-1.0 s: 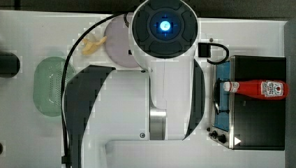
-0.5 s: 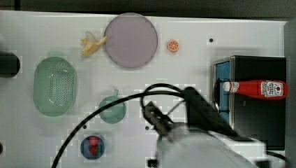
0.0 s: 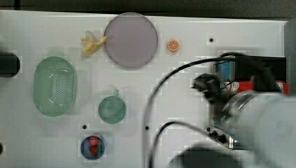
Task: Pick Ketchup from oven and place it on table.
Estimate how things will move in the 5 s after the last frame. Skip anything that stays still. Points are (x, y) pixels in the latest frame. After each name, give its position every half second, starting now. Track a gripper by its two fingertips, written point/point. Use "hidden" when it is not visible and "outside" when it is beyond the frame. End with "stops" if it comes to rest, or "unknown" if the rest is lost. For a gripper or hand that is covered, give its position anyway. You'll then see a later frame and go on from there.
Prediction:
red ketchup bottle: (259, 89) (259, 89) (259, 89) (259, 89) (263, 91) (267, 93) (252, 84) (201, 59) hidden hidden hidden
gripper: (222, 119)/(205, 88) (261, 120)/(255, 92) (284, 110)/(282, 83) (264, 102)/(264, 78) (266, 105)/(267, 85) (267, 106)/(268, 89) (271, 95)/(269, 77) (226, 58)/(217, 34) (161, 73)/(147, 57) (155, 98)/(144, 87) (160, 97)/(151, 86)

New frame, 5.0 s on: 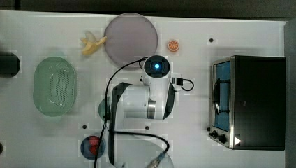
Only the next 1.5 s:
gripper: (160, 97)/(151, 86) (163, 103)/(151, 89) (163, 85)/(147, 67) (194, 75)/(166, 44)

